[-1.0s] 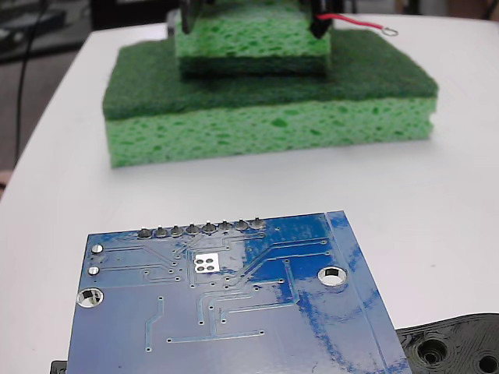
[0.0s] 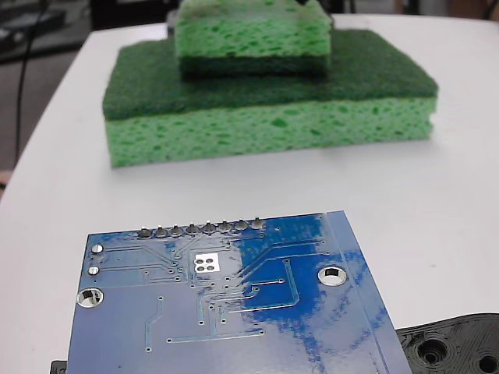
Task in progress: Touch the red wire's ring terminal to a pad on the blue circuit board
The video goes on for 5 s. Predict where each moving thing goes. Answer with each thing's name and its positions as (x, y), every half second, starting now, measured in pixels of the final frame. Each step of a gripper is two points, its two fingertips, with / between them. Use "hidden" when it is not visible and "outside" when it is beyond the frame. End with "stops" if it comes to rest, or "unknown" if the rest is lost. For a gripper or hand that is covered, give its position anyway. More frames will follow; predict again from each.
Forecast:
red wire with ring terminal: hidden hidden (194, 29) (168, 150) (181, 187) (179, 201) (180, 209) (182, 215) hidden hidden hidden
black gripper: (181, 0)/(302, 3) outside (33, 16)/(188, 38) (20, 98)/(170, 122) (27, 115)/(185, 147) (31, 121)/(184, 158) (33, 126)/(185, 164) (35, 131)/(188, 169) outside outside outside

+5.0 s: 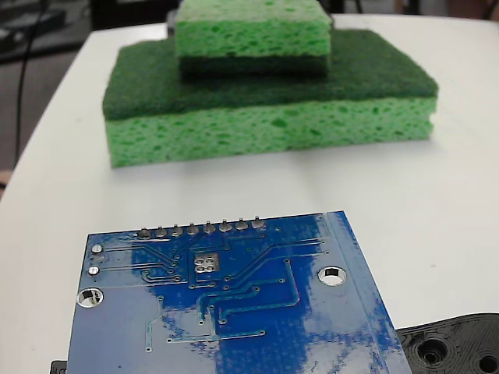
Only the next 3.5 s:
red wire with ring terminal: hidden hidden hidden hidden hidden (380, 10) (364, 21) (361, 21)
black gripper: outside outside (127, 18)/(253, 9) (156, 18)/(284, 14) (185, 19)/(315, 19) (205, 22)/(337, 26) (193, 31)/(324, 34) (190, 31)/(321, 35)

